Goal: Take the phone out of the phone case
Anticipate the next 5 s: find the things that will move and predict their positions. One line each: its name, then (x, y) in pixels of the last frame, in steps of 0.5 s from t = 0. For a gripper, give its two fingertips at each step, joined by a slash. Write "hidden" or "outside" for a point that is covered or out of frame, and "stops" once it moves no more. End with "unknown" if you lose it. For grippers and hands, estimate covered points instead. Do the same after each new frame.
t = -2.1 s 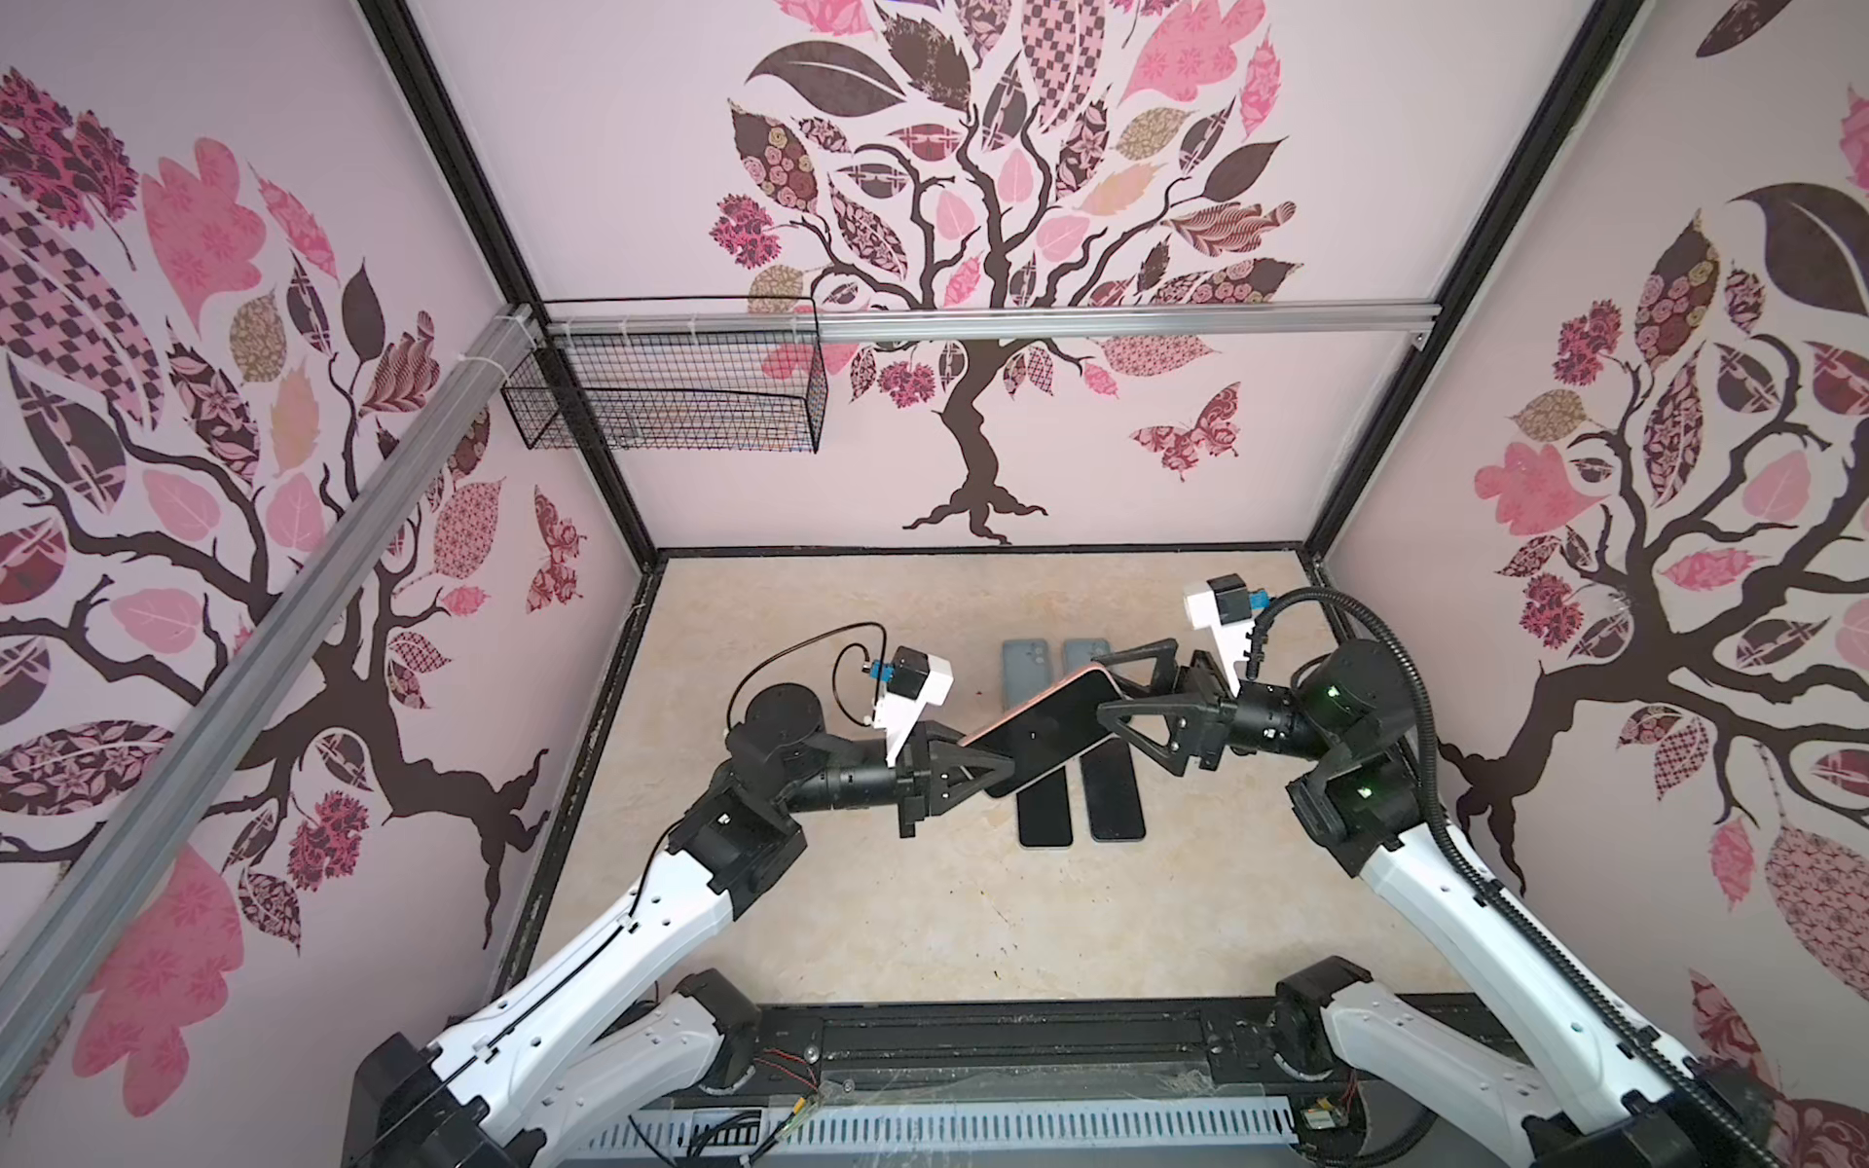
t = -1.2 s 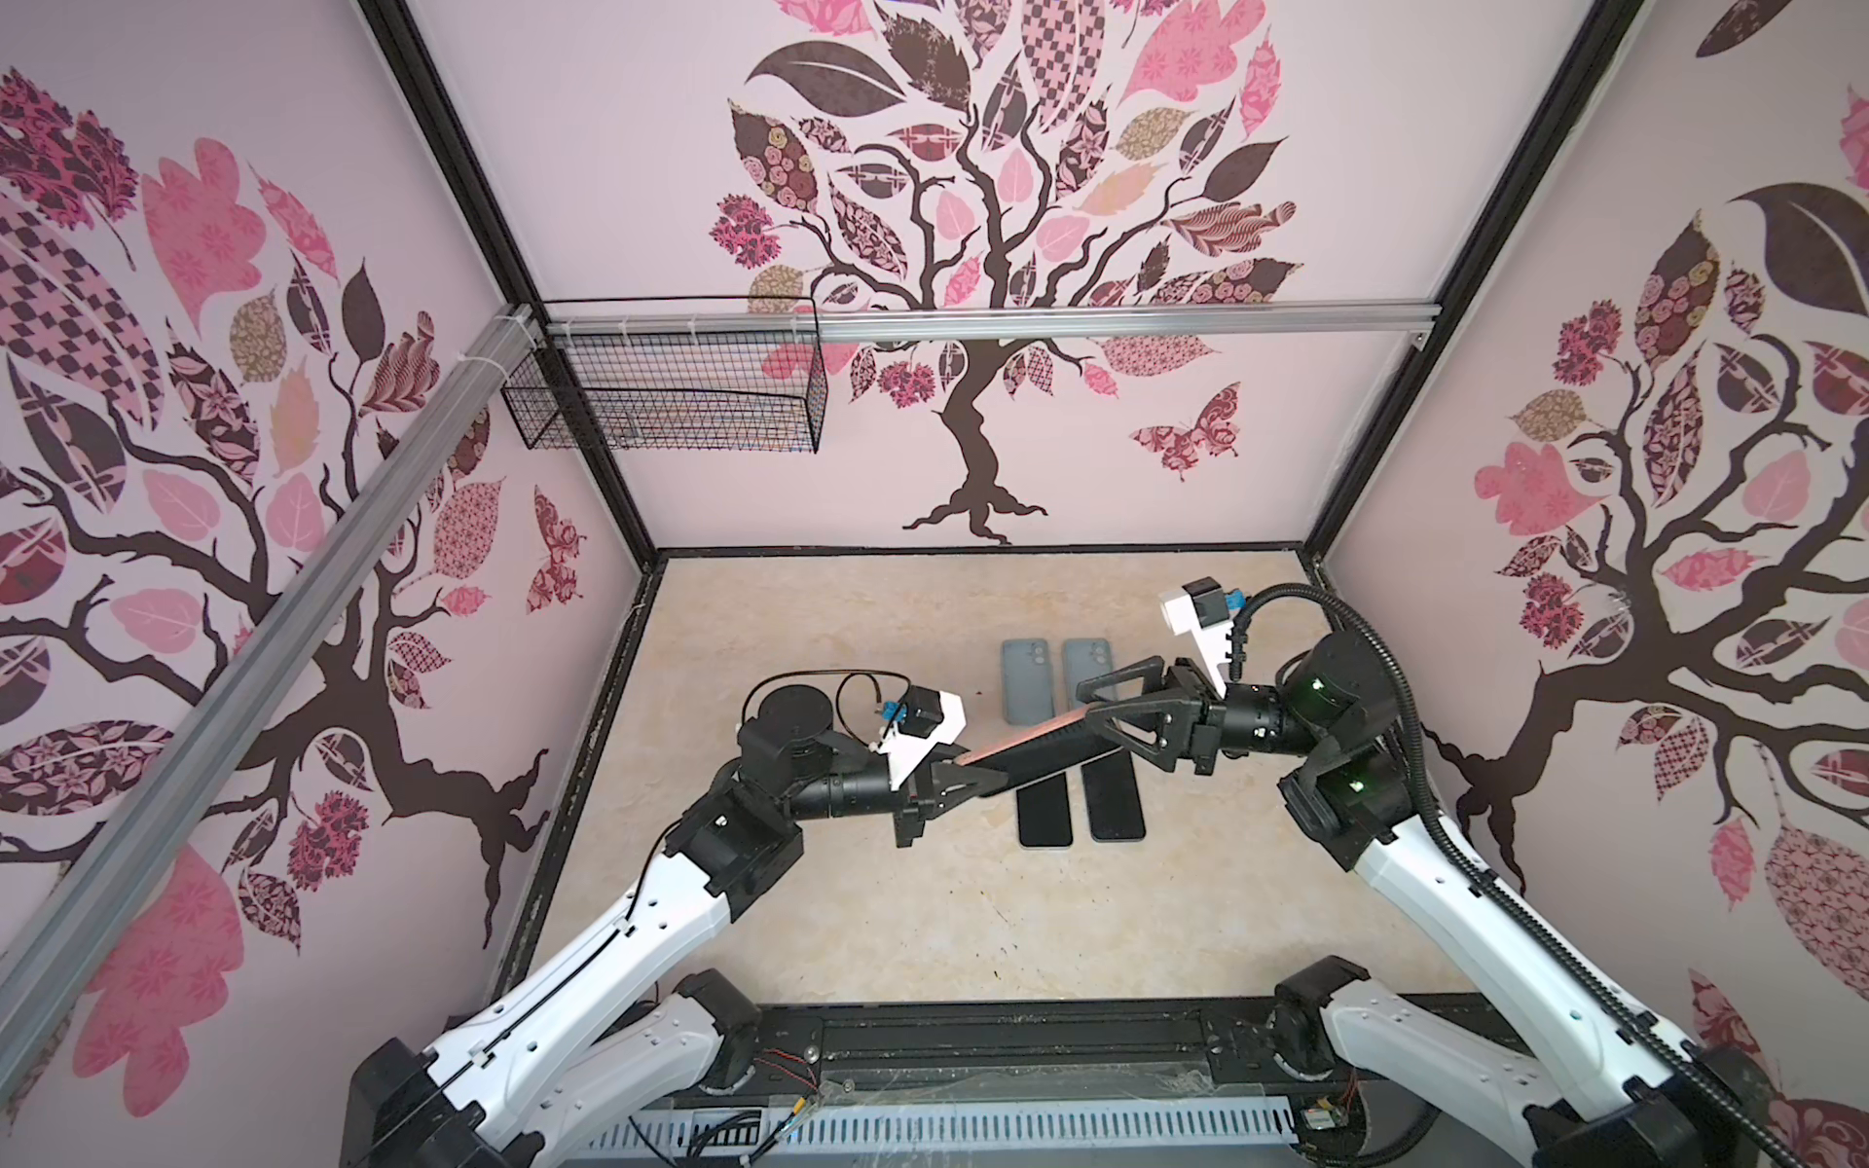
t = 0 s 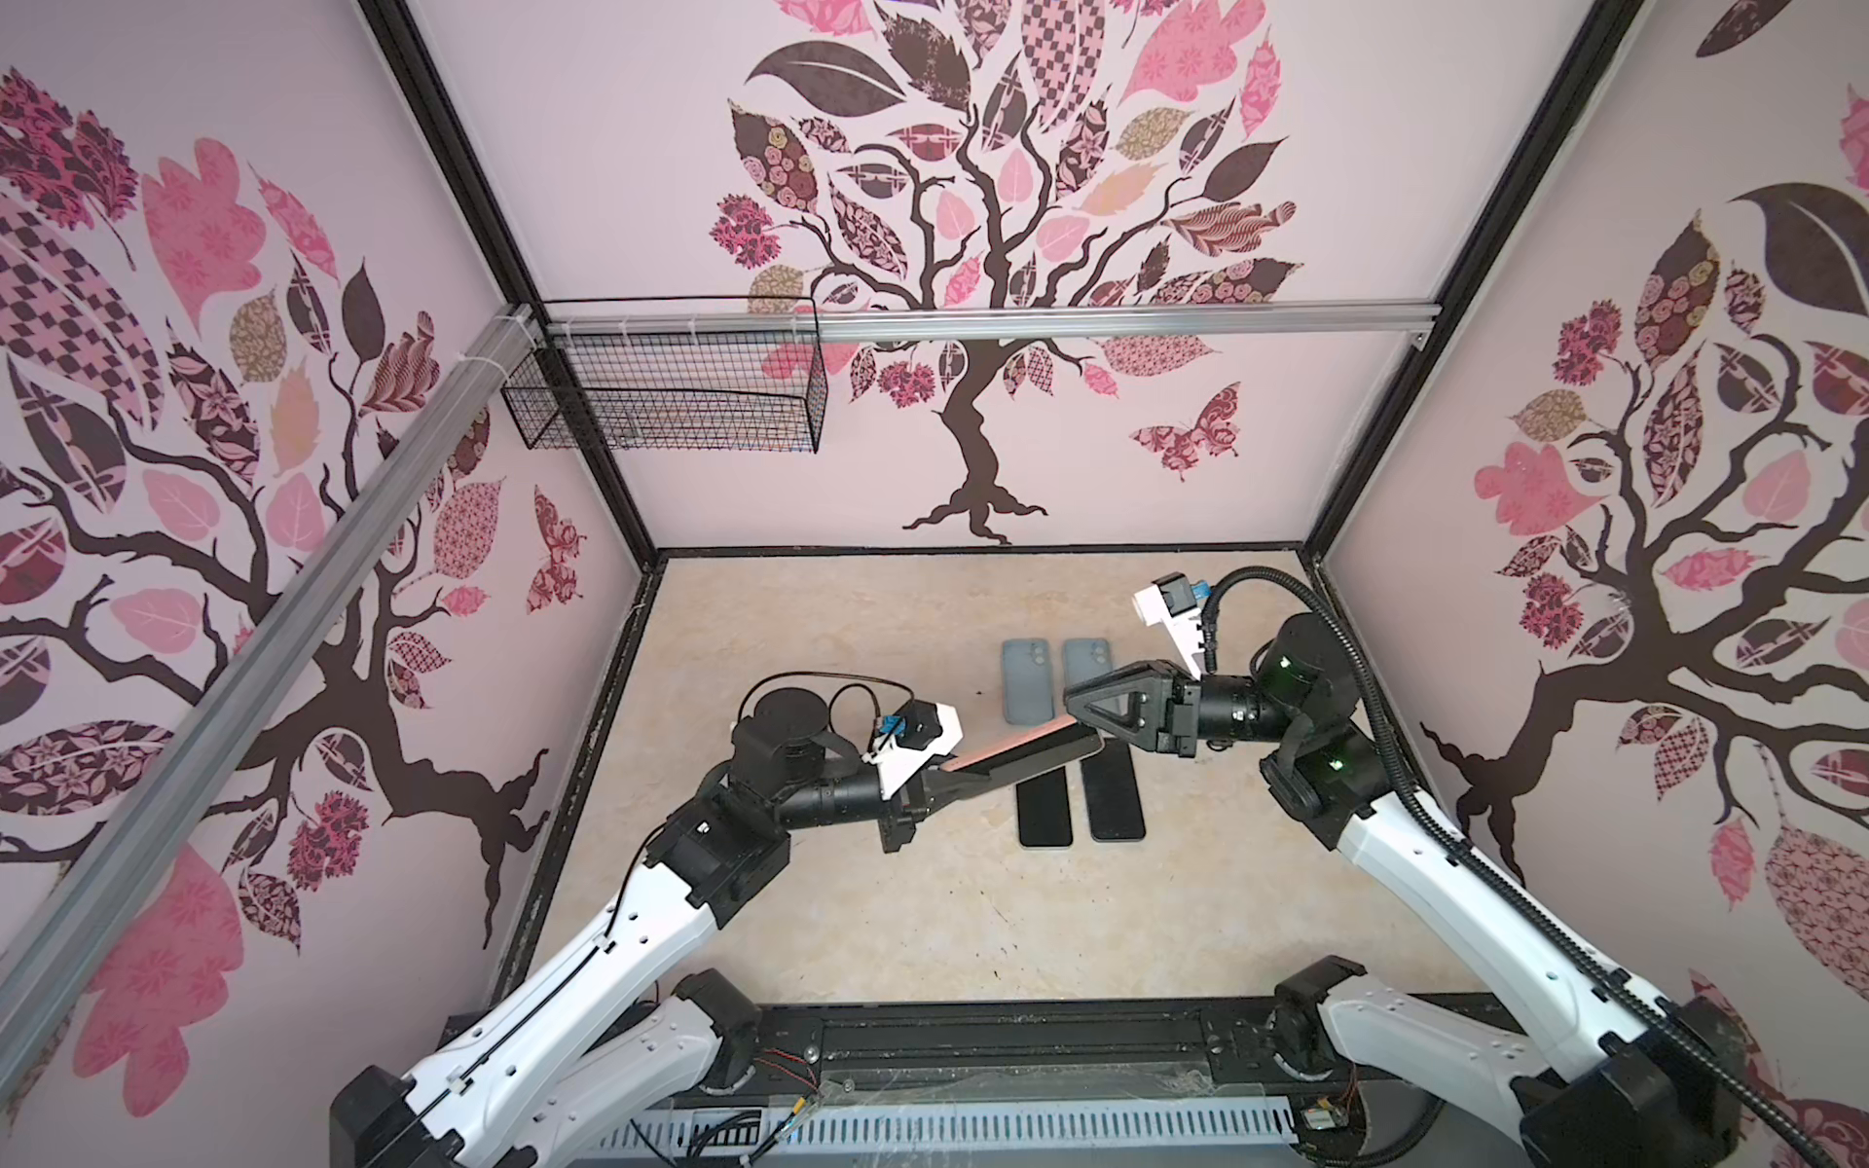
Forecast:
black phone: (1019, 759) (1031, 749) (1030, 755) (1023, 757) (1014, 748) (1005, 739) (1009, 689) (988, 629) (1006, 622) (1024, 633) (1025, 634)
pink phone case: (1019, 753) (1031, 743) (1030, 749) (1023, 752) (1014, 744) (1005, 736) (1009, 686) (986, 626) (1006, 622) (1024, 633) (1025, 634)
robot's left gripper: (987, 772)/(989, 779) (994, 761)/(995, 768) (994, 772)/(995, 779) (984, 765)/(985, 772) (968, 755)/(970, 762) (959, 743)/(961, 750) (957, 711)/(960, 719) (967, 669)/(971, 673) (985, 667)/(987, 671) (1003, 680)/(1004, 685) (1004, 680)/(1005, 685)
robot's right gripper: (1067, 705)/(1064, 699) (1083, 705)/(1074, 683) (1082, 711)/(1077, 702) (1076, 718)/(1071, 710) (1067, 716)/(1063, 710) (1059, 704)/(1058, 703) (1104, 666)/(1114, 663) (1074, 714)/(1081, 678) (1053, 695)/(1048, 662) (1017, 700)/(1010, 669) (1011, 688)/(1009, 675)

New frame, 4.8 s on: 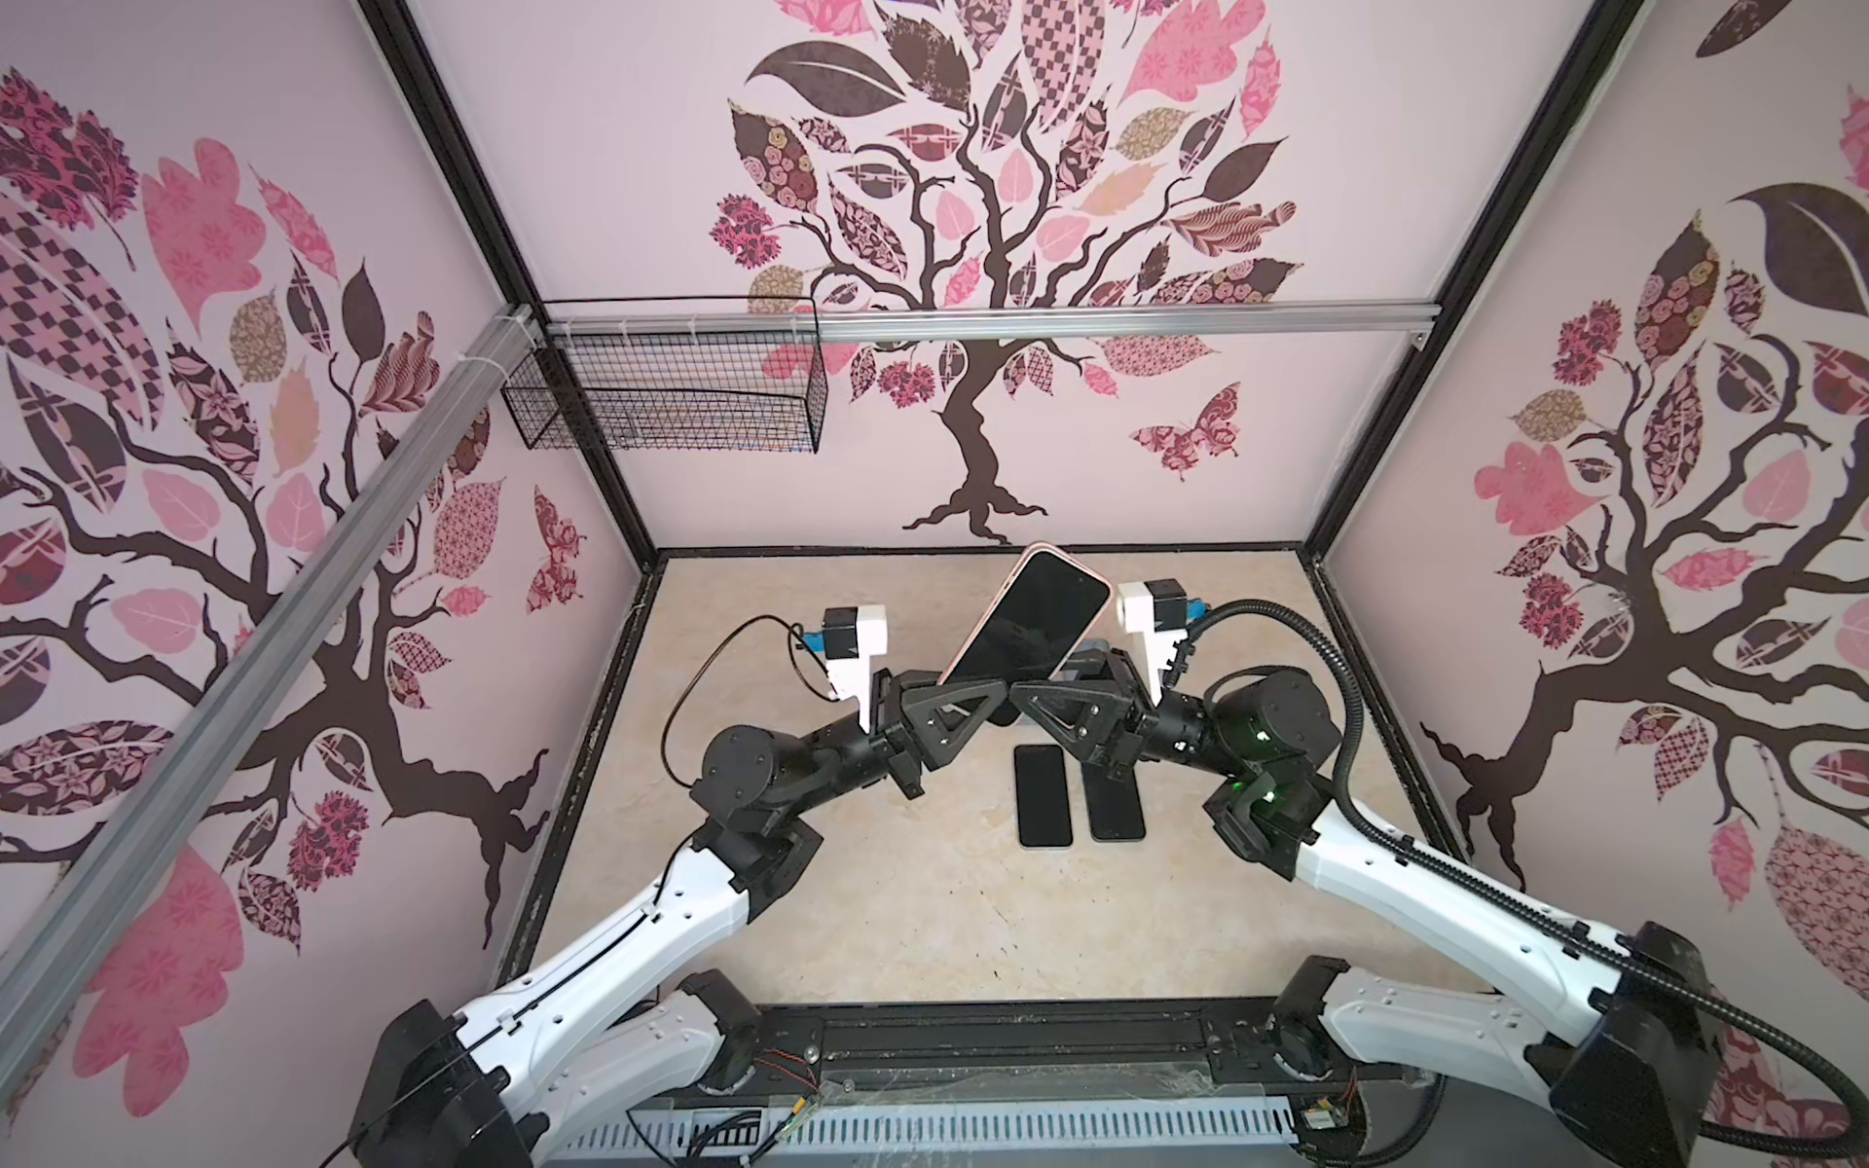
black phone: (1025, 634) (1026, 634) (1041, 641) (1050, 655) (1045, 682) (1042, 687) (1040, 692) (1035, 704) stops
pink phone case: (1025, 634) (1026, 634) (1041, 641) (1051, 653) (1048, 676) (1045, 682) (1043, 686) (1038, 698) stops
robot's left gripper: (1002, 680)/(1003, 685) (1005, 681)/(1006, 686) (982, 659)/(999, 703) (958, 643)/(999, 731) (990, 643)/(1015, 721) (1005, 644)/(1024, 709) (1011, 645)/(1028, 704) (1017, 649)/(1031, 704) stops
robot's right gripper: (1012, 691)/(1008, 672) (1012, 683)/(1011, 676) (1019, 691)/(1019, 684) (1036, 697)/(1038, 689) (1045, 710)/(1048, 700) (1045, 717)/(1048, 707) (1042, 723)/(1044, 713) (1040, 733)/(1043, 723) (1040, 738)/(1043, 728) (1039, 747)/(1041, 736) (1043, 754)/(1045, 743)

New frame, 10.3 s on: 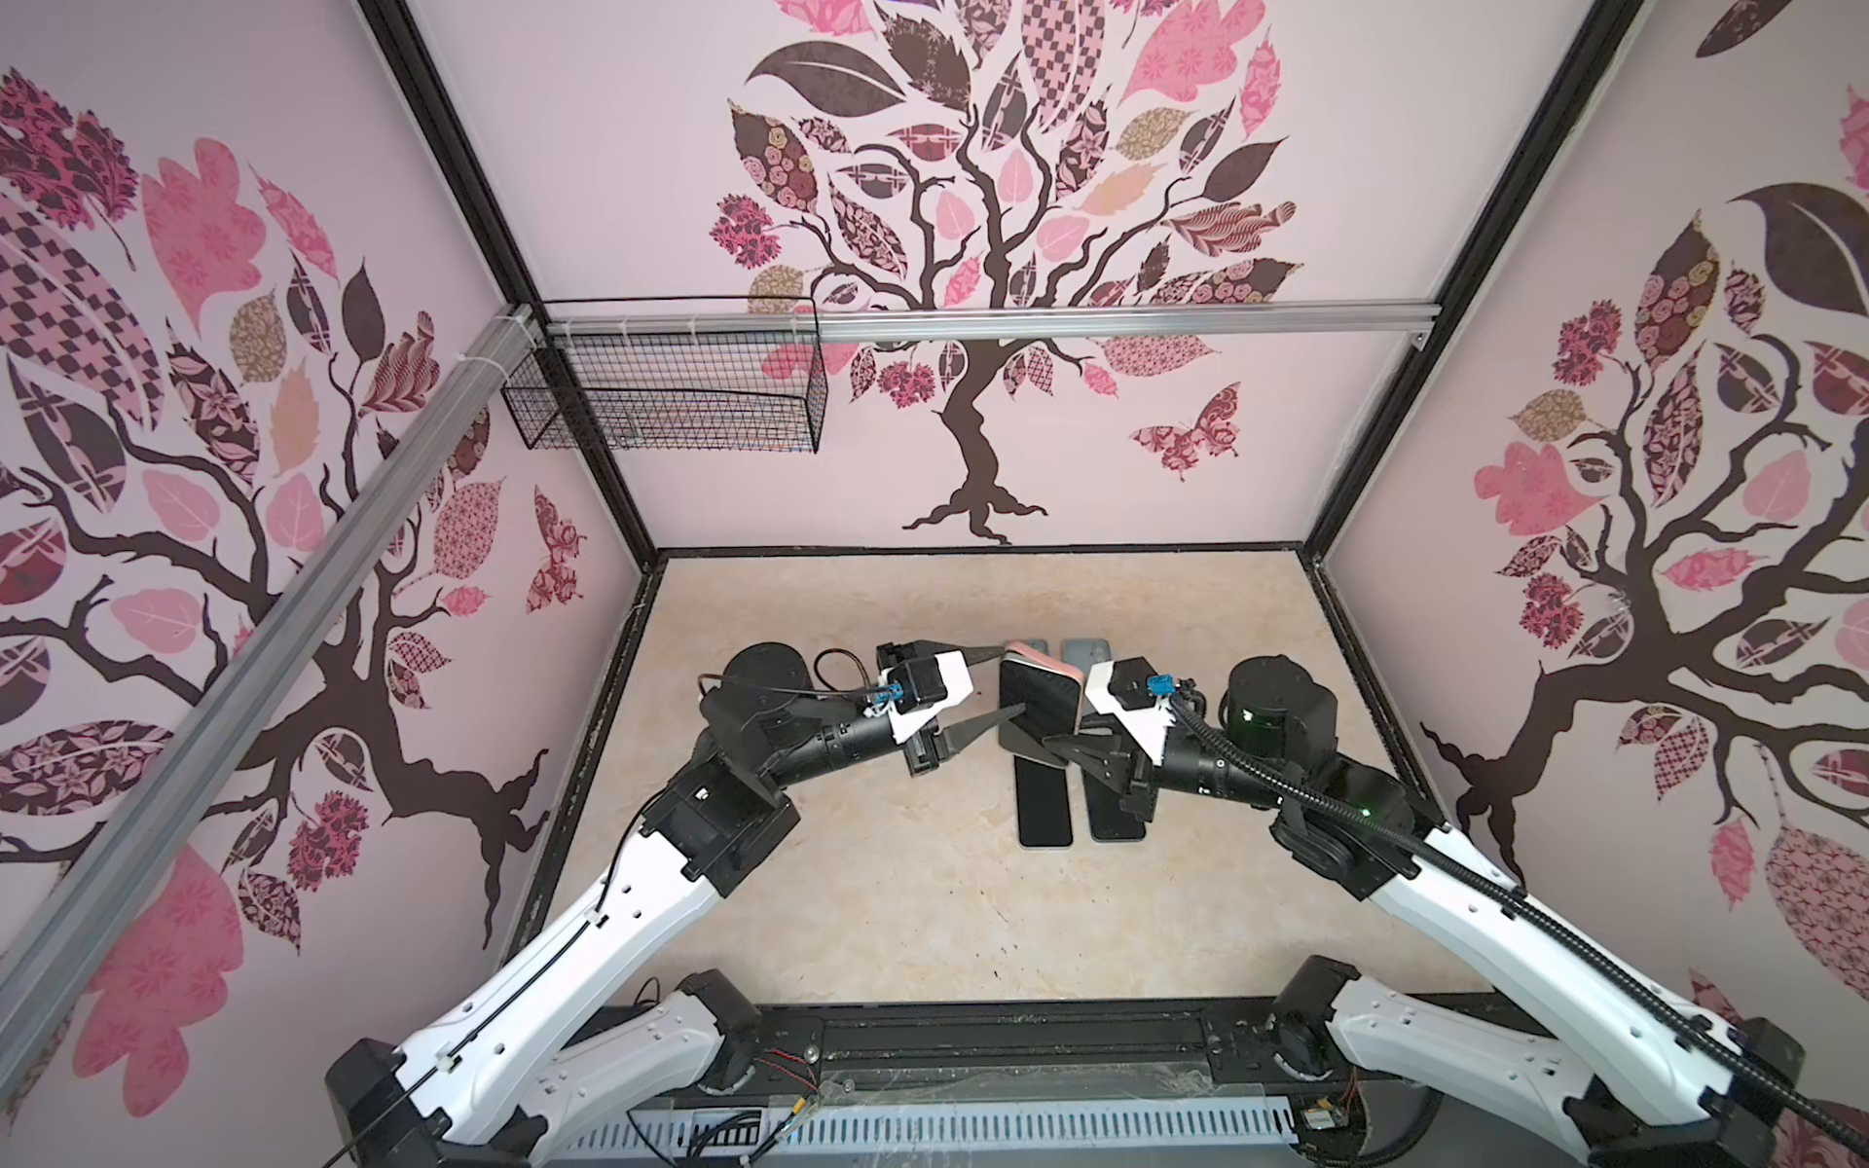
black phone: (1040, 710) (1045, 719) (1053, 726) (1048, 734) (1048, 742) (1027, 749) (992, 759) (988, 777) stops
pink phone case: (1043, 704) (1048, 711) (1057, 717) (1054, 722) (1054, 729) (1033, 734) (997, 743) (991, 762) stops
robot's left gripper: (1006, 654)/(1024, 705) (1013, 667)/(1027, 719) (1026, 701)/(1030, 749) (1037, 713)/(1038, 760) (1037, 719)/(1038, 744) (1027, 745)/(1028, 751) (985, 746)/(987, 751) (988, 772)/(989, 777) stops
robot's right gripper: (1043, 744)/(1046, 734) (1049, 751)/(1051, 741) (1058, 756)/(1060, 745) (1052, 762)/(1054, 752) (1048, 766)/(1049, 756) (1046, 779)/(1049, 754) (1043, 754)/(1056, 704) (1023, 765)/(1030, 720) (1008, 778)/(1015, 735) (1008, 765)/(1019, 717) (1008, 763)/(1020, 718)

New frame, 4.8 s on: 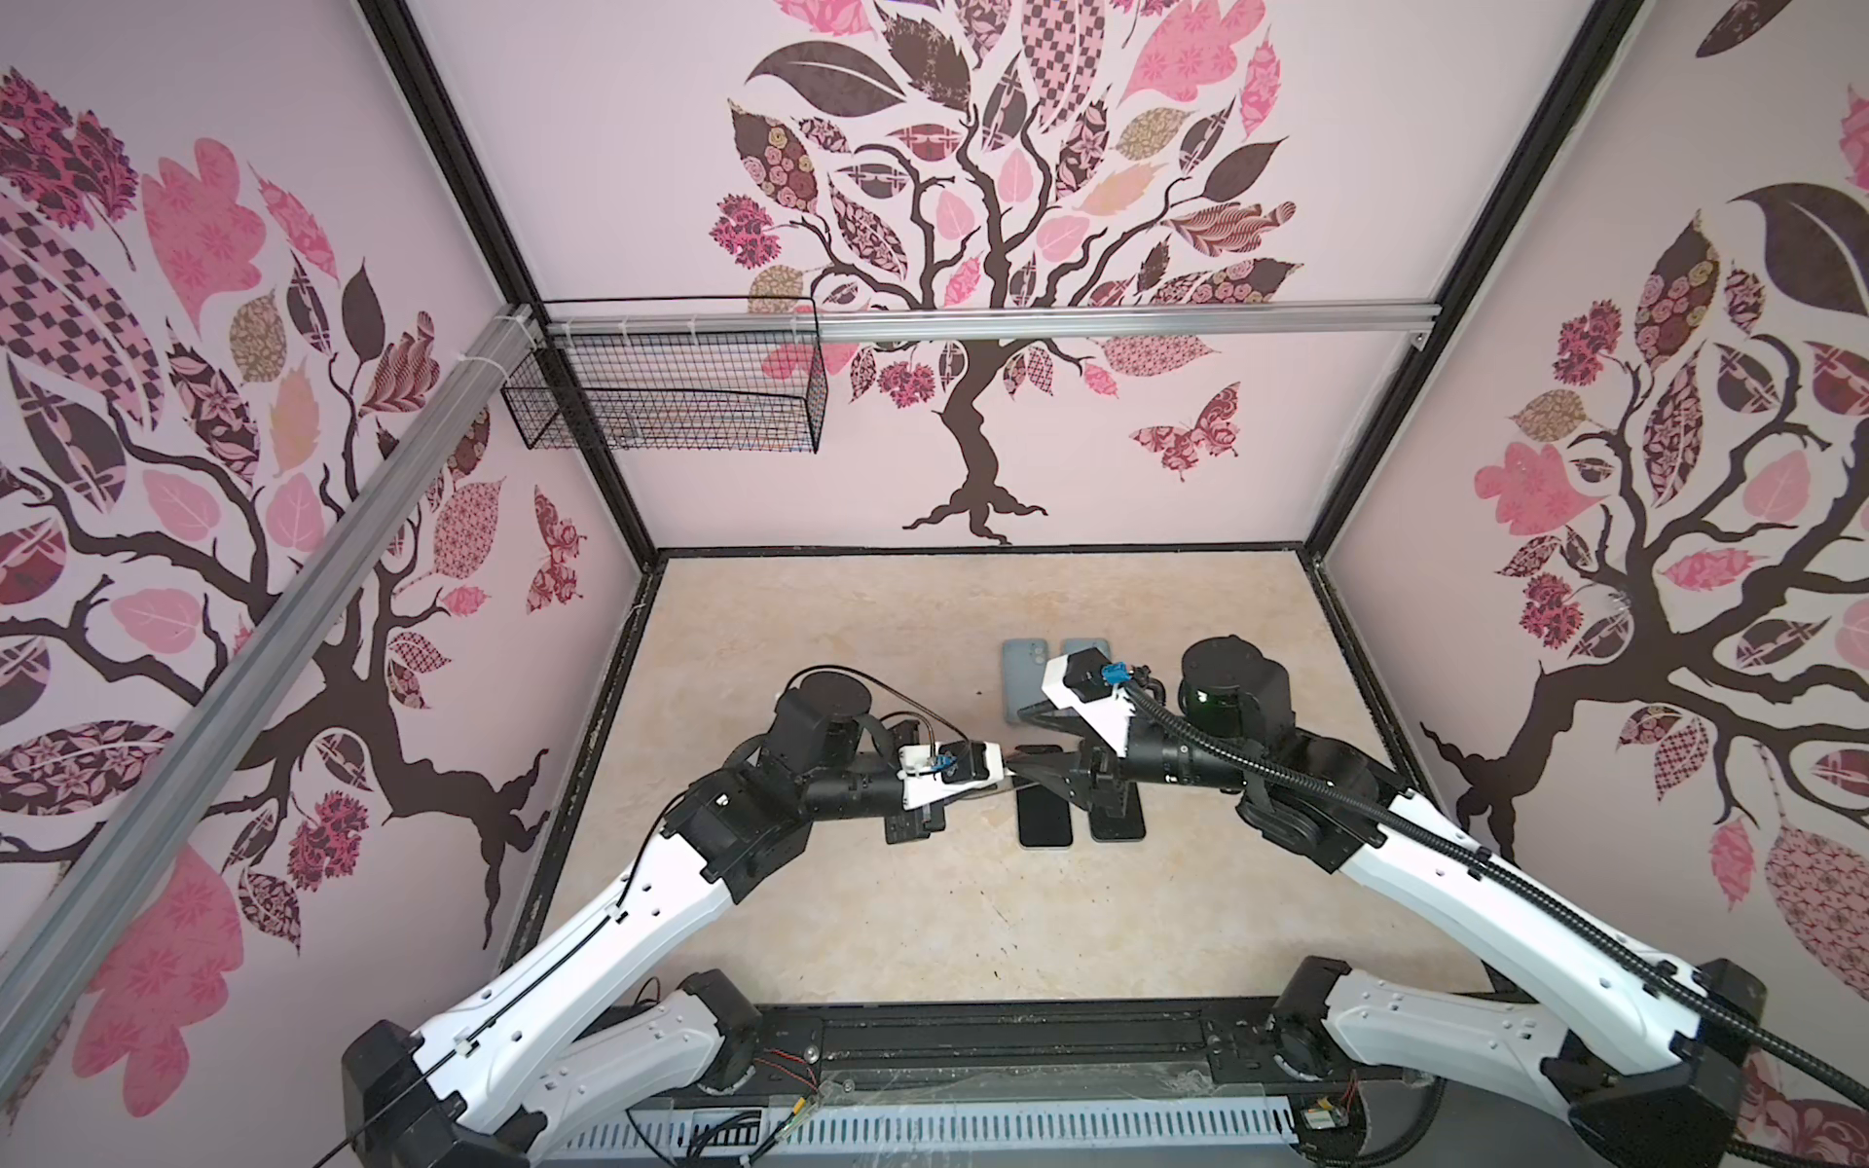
black phone: (990, 777) (990, 777) (988, 777) (985, 777) (976, 769) (958, 762) (946, 794) (958, 791) (970, 785) stops
pink phone case: (993, 762) (993, 762) (993, 760) (997, 753) (1018, 731) (1063, 724) (1089, 727) (1083, 753) (1066, 750) (1051, 756) (1040, 759)
robot's left gripper: (992, 776)/(993, 781) (990, 775)/(990, 781) (988, 777)/(989, 782) (987, 776)/(988, 781) (989, 772)/(990, 778) (953, 744)/(956, 747) (940, 773)/(942, 773) (949, 770)/(952, 769) stops
robot's right gripper: (1007, 764)/(1019, 718) (1011, 750)/(1027, 708) (1013, 755)/(1023, 721) (1017, 746)/(1019, 739) (1052, 694)/(1056, 690) (1126, 688)/(1128, 687) (1153, 694)/(1155, 693) (1144, 719)/(1145, 718) (1125, 717)/(1127, 716) (1111, 727)/(1113, 727) (1093, 726)/(1094, 725)

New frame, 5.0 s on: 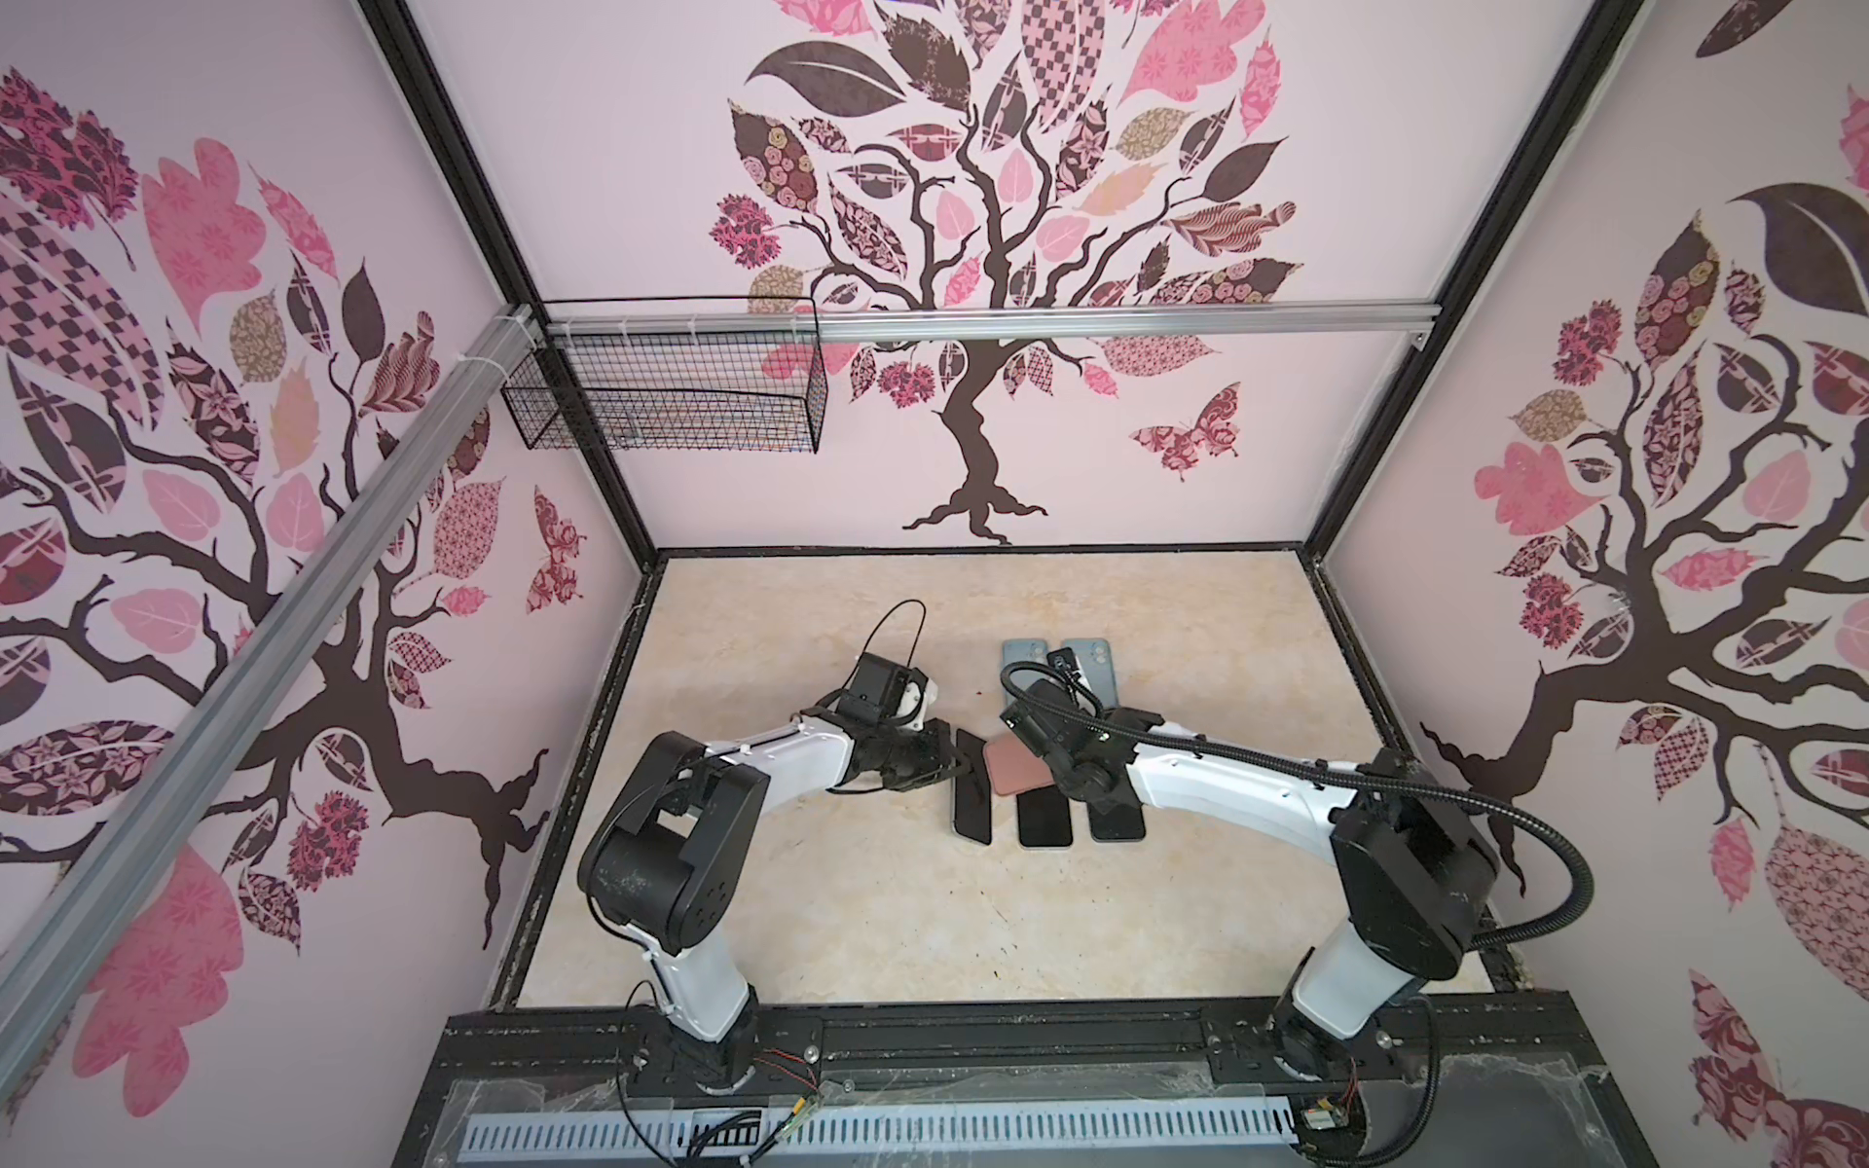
pink phone case: (1040, 759) (1039, 767) (1037, 765) (1037, 765) (1037, 765) (1037, 765) (1037, 765) (1037, 765) (1037, 762) (1028, 753) (1013, 788)
robot's left gripper: (962, 765)/(965, 764) (959, 766)/(965, 763) (950, 768)/(966, 762) (944, 776)/(965, 767) (936, 778)/(962, 767) (918, 803)/(946, 791) (932, 830)/(958, 820) (938, 830)/(963, 819) (923, 821)/(950, 812) (923, 737)/(959, 748) (976, 748)/(1004, 770)
robot's right gripper: (1093, 726)/(1094, 725) (1093, 734)/(1094, 733) (1090, 729)/(1091, 729) (1090, 729)/(1091, 729) (1091, 729)/(1092, 729) (1091, 729)/(1092, 729) (1091, 729)/(1092, 729) (1091, 729)/(1092, 729) (1090, 727)/(1091, 726) (1086, 713)/(1087, 712) (1054, 743)/(1055, 742)

